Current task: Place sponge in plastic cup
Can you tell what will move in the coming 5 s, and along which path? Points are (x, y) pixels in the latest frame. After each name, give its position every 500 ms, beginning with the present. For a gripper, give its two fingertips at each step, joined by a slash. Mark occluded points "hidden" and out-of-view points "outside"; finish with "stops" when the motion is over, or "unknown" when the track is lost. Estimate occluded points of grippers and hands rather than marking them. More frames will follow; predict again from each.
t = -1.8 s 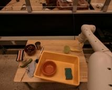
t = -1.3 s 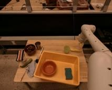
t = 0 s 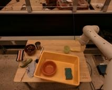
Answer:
robot's right gripper: (81, 51)/(76, 42) (83, 57)/(76, 46) (79, 61)/(70, 51) (76, 64)/(67, 54) (76, 66)/(65, 57) (75, 69)/(64, 62) (75, 70)/(63, 64) (75, 70)/(63, 64) (73, 70)/(62, 65) (71, 71)/(60, 67) (71, 71)/(60, 67)

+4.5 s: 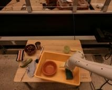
green sponge: (69, 74) (69, 74) (69, 74) (66, 74) stops
robot's right gripper: (71, 71)/(60, 67) (71, 71)/(60, 67) (71, 71)/(60, 67) (67, 70)/(63, 68) (68, 70)/(63, 69) (69, 71)/(63, 69) (72, 71)/(60, 72) (72, 70)/(60, 73) (70, 70)/(60, 75) stops

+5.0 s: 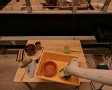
green sponge: (65, 74) (65, 74) (66, 74) (67, 74) (69, 72) (78, 68) (87, 61) (86, 50) (82, 42) (77, 40) (71, 40)
robot's right gripper: (70, 70)/(60, 75) (69, 70)/(60, 76) (66, 72)/(63, 74) (66, 73)/(64, 74) (67, 71)/(65, 73) (77, 66)/(75, 68) (87, 61)/(85, 61) (85, 49)/(83, 49) (82, 41)/(80, 42) (76, 39)/(74, 39) (70, 40)/(68, 40)

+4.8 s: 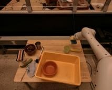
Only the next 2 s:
green sponge: (73, 40) (69, 42) (68, 45) (68, 46) (67, 47)
robot's right gripper: (72, 40)/(70, 39) (68, 41)/(66, 42) (67, 44)/(65, 45) (69, 45)/(62, 47) (71, 45)/(62, 48)

